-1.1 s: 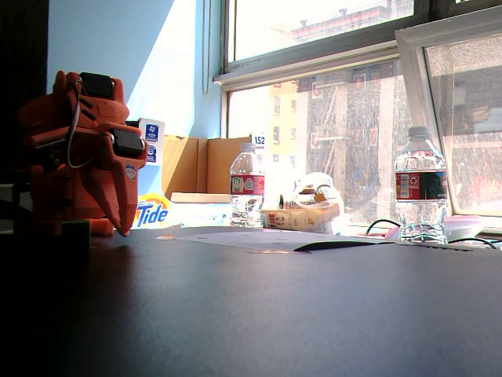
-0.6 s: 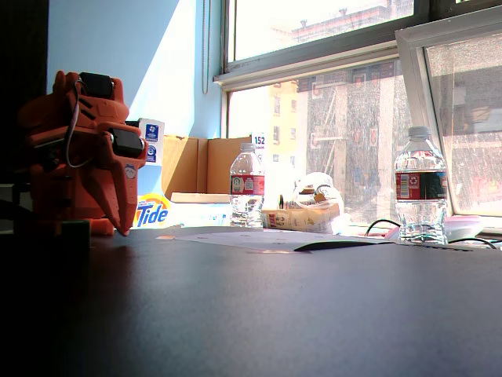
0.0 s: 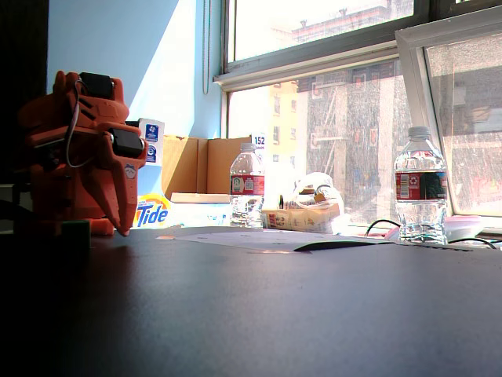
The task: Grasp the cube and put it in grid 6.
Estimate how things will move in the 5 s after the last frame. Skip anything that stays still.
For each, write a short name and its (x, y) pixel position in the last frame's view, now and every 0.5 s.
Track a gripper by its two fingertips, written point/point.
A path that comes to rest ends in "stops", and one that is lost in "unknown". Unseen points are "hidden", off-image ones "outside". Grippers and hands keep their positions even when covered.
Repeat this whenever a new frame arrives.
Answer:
green cube: (76, 236) (76, 236) (76, 236) (76, 236) (76, 236) (76, 236) (76, 236) (93, 219) (138, 179) (183, 138) (224, 170)
orange robot gripper: (124, 235)/(127, 234) (117, 234)/(120, 234) (111, 234)/(114, 233) (106, 199)/(119, 169) (96, 192)/(105, 170) (85, 211)/(88, 207) (78, 231)/(79, 228) (90, 221)/(91, 221) (131, 181)/(139, 181) (172, 141)/(187, 141) (212, 173)/(232, 173)

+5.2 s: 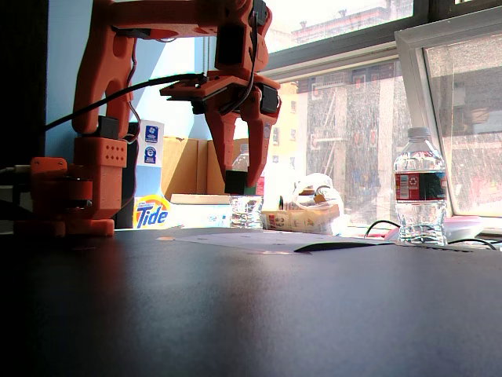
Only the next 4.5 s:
green cube: (240, 183) (239, 203) (238, 223) (238, 231) stops
orange robot gripper: (228, 185)/(250, 186) (225, 199)/(254, 204) (222, 214)/(258, 221) (197, 195)/(227, 201) (156, 155)/(172, 156) (115, 115)/(118, 112) (109, 181)/(112, 179) (105, 235)/(108, 234) stops

